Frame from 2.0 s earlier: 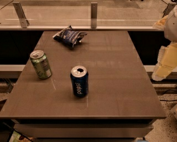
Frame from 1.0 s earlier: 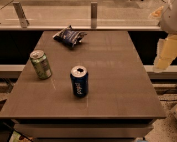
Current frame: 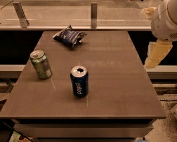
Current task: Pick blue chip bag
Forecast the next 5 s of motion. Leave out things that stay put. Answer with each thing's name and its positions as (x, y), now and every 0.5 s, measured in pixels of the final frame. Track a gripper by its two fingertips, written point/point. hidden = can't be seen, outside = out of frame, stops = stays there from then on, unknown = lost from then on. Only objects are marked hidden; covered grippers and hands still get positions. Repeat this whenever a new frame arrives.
robot gripper with yellow fingers: (142, 11)/(148, 68) (134, 9)/(140, 64) (129, 8)/(136, 61) (123, 7)/(130, 57) (116, 6)/(124, 53) (109, 5)/(118, 49) (103, 4)/(113, 47) (100, 5)/(111, 46) (96, 6)/(109, 45) (91, 6)/(105, 45) (83, 6)/(99, 43)

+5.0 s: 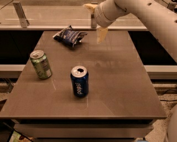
blue chip bag: (69, 37) (69, 37) (69, 37) (69, 37) (69, 37) (69, 37) (69, 37) (67, 35) (64, 34) (62, 34) (62, 34)
robot gripper with yellow fingers: (83, 6)/(99, 43) (82, 7)/(97, 43) (80, 8)/(96, 44) (78, 10)/(93, 44) (73, 12)/(90, 45) (69, 13)/(86, 45) (64, 11)/(83, 43) (65, 19)/(78, 40) (66, 27)/(73, 37) (67, 29)/(72, 36) (67, 30)/(71, 35)

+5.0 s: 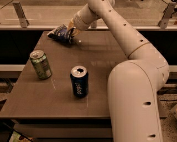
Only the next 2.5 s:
blue chip bag: (62, 34) (62, 32) (63, 28) (65, 22) (65, 18) (65, 15)
robot gripper with yellow fingers: (67, 30)/(71, 35) (68, 27)/(72, 33) (70, 22)/(75, 28) (72, 16)/(77, 22) (72, 11)/(77, 17) (72, 7)/(76, 14)

